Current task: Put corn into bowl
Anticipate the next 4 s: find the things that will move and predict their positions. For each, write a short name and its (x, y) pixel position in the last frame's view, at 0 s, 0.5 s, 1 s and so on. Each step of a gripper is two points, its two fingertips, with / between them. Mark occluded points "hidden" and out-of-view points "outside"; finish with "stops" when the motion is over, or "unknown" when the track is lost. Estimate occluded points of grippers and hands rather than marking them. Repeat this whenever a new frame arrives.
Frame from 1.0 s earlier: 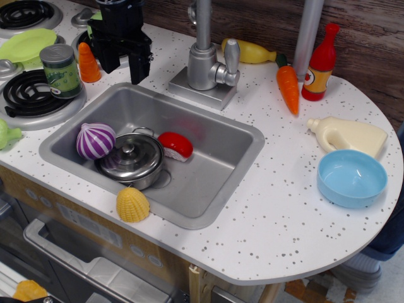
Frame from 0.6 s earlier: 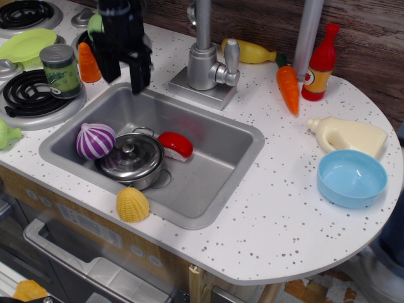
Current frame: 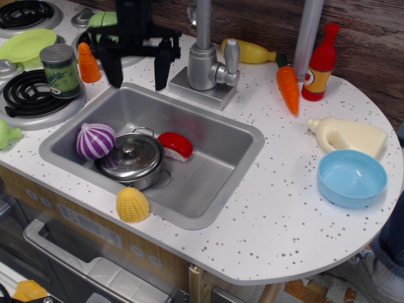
yellow corn piece: (133, 205) (133, 205) (133, 205) (133, 205) (134, 206) (132, 208) (163, 171) (226, 110) (290, 105)
black robot gripper: (117, 87)/(160, 90) (109, 140)/(159, 131) (114, 180)/(161, 164) (114, 203)/(159, 184) (118, 218)/(157, 197) (118, 225)/(150, 208) (149, 186)/(182, 171) (217, 123)/(249, 108) (285, 120)/(314, 104)

